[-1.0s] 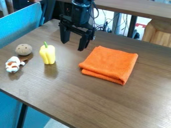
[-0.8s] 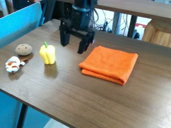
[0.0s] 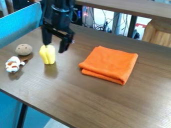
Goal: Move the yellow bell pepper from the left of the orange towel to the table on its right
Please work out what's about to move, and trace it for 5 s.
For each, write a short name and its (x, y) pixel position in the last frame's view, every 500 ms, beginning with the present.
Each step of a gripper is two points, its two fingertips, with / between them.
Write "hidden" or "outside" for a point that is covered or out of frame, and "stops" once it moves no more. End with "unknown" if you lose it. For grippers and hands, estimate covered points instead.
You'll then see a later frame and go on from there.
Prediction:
yellow bell pepper: (48, 54) (48, 54) (48, 54) (48, 54) (48, 54) (48, 55) (52, 53) (69, 50) (108, 65) (148, 85) (160, 94)
black robot gripper: (46, 44)/(61, 52) (42, 42)/(56, 49) (37, 41)/(52, 47) (36, 45)/(50, 50) (39, 46)/(52, 51) (42, 47)/(51, 49) (49, 45)/(53, 46) (66, 42)/(69, 43) (105, 57)/(108, 58) (148, 78)/(152, 80) (155, 81)/(162, 85)

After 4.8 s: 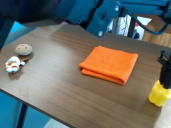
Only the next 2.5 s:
yellow bell pepper: (161, 93) (159, 95) (157, 96) (155, 98) stops
black robot gripper: (162, 85)/(166, 88) (146, 75)/(155, 81) (129, 66)/(143, 74) (113, 57)/(132, 67) (77, 50)/(96, 58) (45, 44)/(61, 50)

